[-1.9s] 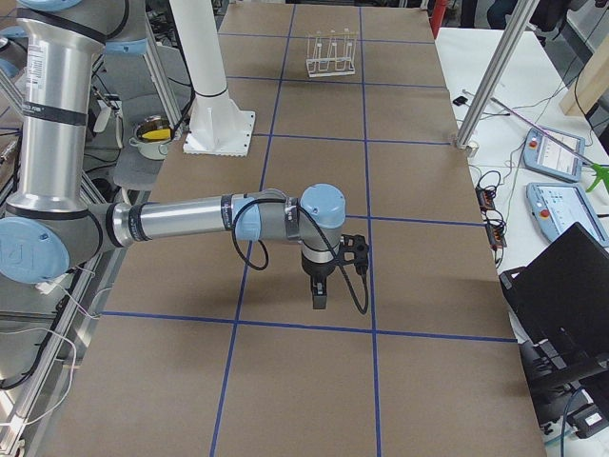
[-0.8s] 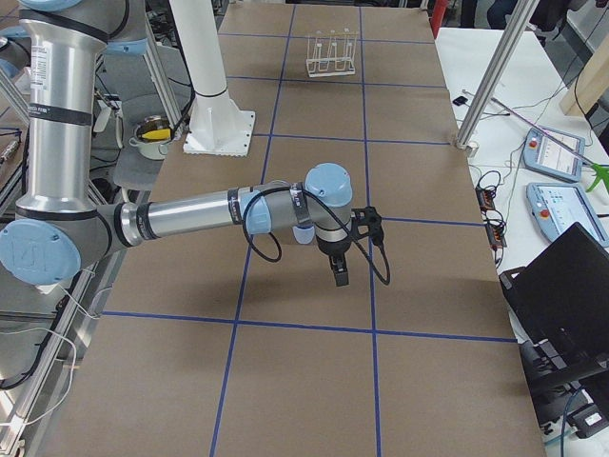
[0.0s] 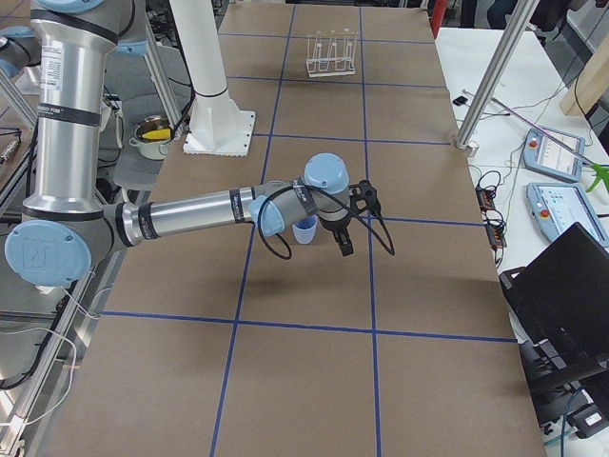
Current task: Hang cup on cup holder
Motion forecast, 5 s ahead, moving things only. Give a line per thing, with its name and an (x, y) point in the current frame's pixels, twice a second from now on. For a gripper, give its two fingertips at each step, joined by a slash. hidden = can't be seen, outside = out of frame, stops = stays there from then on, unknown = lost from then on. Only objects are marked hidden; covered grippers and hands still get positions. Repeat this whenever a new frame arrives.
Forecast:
light blue cup: (304, 228) (304, 228) (304, 227) (311, 219) (318, 210) (329, 192) (347, 151) (351, 114) (326, 85) (309, 64) (305, 54)
robot's left gripper: outside outside outside outside outside outside outside outside (355, 15)/(351, 6) (333, 27)/(333, 13) (312, 31)/(315, 12)
robot's right gripper: (333, 222)/(345, 250) (324, 212)/(331, 235) (310, 215)/(318, 237) (304, 227)/(306, 233) (310, 223)/(310, 224) (336, 195)/(337, 196) (355, 154)/(355, 155) (345, 125)/(346, 126) (329, 101)/(329, 102) (303, 73)/(303, 74) (301, 61)/(301, 62)

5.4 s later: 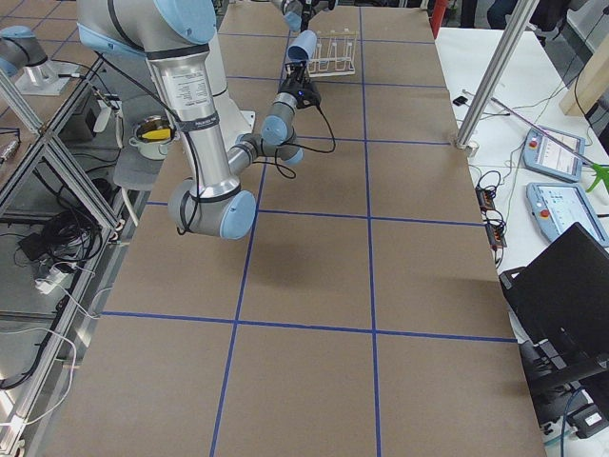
light blue cup: (302, 46) (300, 43) (298, 40) (296, 37) (296, 37) (304, 33) (313, 27) (324, 23) (339, 21) (346, 17) (342, 13)
robot's left gripper: (301, 35)/(305, 13) (300, 38)/(304, 16) (300, 39)/(304, 17) (299, 40)/(303, 19) (299, 38)/(301, 23) (298, 37)/(300, 21) (312, 28)/(314, 12) (329, 22)/(331, 9) (344, 16)/(345, 7) (349, 11)/(349, 6) (341, 3)/(339, 4)
robot's right gripper: (304, 62)/(304, 63) (302, 58)/(303, 59) (299, 56)/(299, 57) (297, 53)/(298, 54) (297, 52)/(298, 53) (294, 44)/(300, 57) (301, 47)/(309, 71) (330, 75)/(335, 100) (364, 109)/(364, 135) (372, 157)/(374, 181) (362, 207)/(368, 230)

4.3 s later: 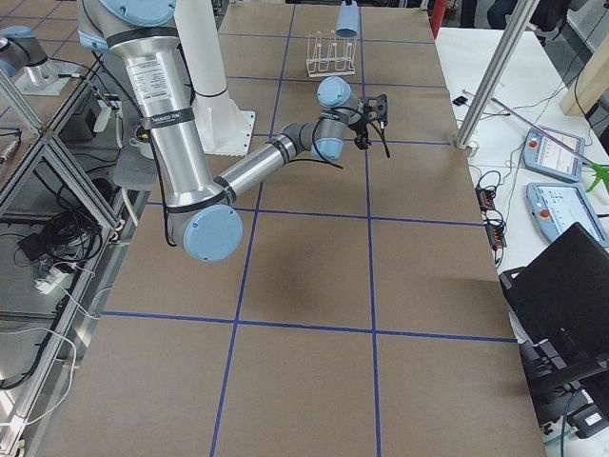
light blue cup: (347, 19) (343, 14) (341, 13) (344, 17) (346, 21) (349, 28) (352, 36) (352, 44) (351, 48) (350, 51) (349, 54)
robot's left gripper: (349, 14)/(350, 7) (344, 6)/(343, 4) (339, 1)/(337, 5) (339, 4)/(336, 10) (345, 12)/(343, 19) (350, 21)/(349, 28) (350, 27)/(348, 35) (352, 35)/(350, 43) (350, 41)/(349, 48) stops
robot's right gripper: (372, 138)/(373, 162) (366, 188)/(371, 211) (355, 232)/(364, 257) (340, 259)/(351, 289) (338, 262)/(349, 293) stops

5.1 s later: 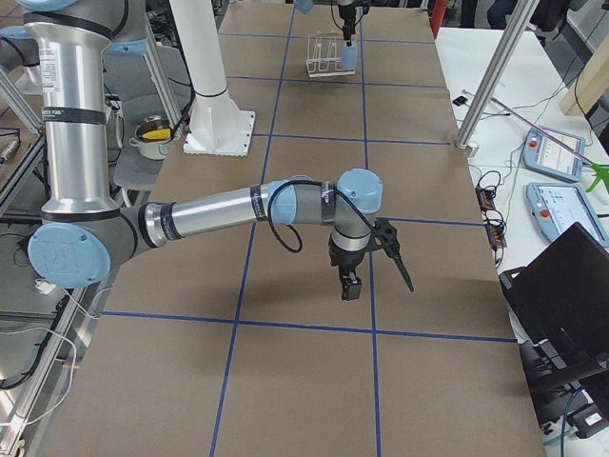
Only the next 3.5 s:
robot's left gripper: (351, 37)/(348, 48) (360, 14)/(354, 24) outside/(351, 2) outside outside stops

